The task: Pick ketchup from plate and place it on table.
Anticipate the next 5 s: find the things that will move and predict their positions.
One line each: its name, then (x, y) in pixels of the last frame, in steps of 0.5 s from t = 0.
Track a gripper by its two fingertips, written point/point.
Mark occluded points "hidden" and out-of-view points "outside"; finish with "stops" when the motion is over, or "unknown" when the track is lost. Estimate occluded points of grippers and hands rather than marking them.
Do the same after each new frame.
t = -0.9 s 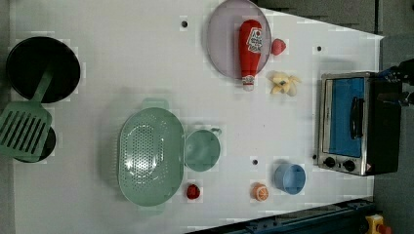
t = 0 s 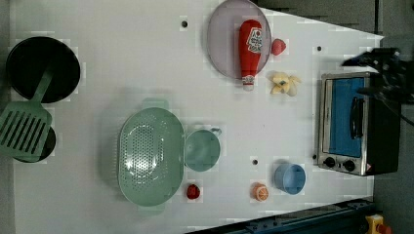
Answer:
red ketchup bottle: (250, 52) (250, 52) (250, 52) (250, 51) (251, 44) (255, 42) (269, 50) (308, 54) (328, 75) (303, 109) (276, 122)
black two-finger gripper: (342, 64)/(357, 91) (280, 60)/(298, 76) (257, 54)/(275, 63) (248, 53)/(264, 60) (243, 47)/(256, 51) (242, 46)/(255, 50) (256, 54)/(268, 56) (293, 58)/(305, 60) (312, 78)/(324, 80) (289, 111)/(302, 111) (272, 117)/(289, 123)

